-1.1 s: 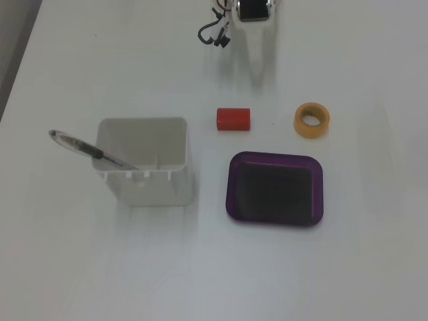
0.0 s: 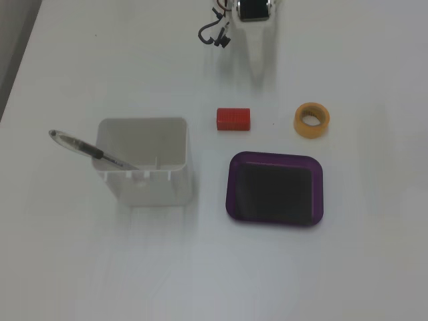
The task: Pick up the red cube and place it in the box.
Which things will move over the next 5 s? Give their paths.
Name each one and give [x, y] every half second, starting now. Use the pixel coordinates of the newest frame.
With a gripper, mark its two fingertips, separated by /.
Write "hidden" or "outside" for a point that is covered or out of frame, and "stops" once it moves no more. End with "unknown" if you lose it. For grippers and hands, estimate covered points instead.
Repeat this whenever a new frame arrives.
red cube: [233, 119] [233, 119] [233, 119] [233, 119] [233, 118] [233, 116] [264, 99] [316, 72] [308, 145] [262, 172] [265, 172]
gripper: [258, 70]/[258, 70] [257, 69]/[257, 69] [224, 61]/[224, 61] [237, 96]/[232, 112] [238, 112]/[235, 132] [236, 112]/[235, 125] [239, 105]/[239, 110] [316, 76]/[318, 79] [313, 147]/[314, 150] [267, 173]/[267, 177] [268, 173]/[268, 178]

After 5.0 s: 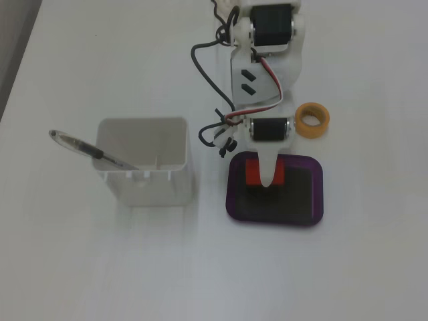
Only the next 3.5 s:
red cube: [265, 172] [266, 192] [267, 196] stops
gripper: [268, 173]/[268, 178] [267, 163]/[267, 170] [266, 91]/[268, 97] [262, 49]/[263, 52] [259, 66]/[260, 67] [258, 74]/[258, 75] stops

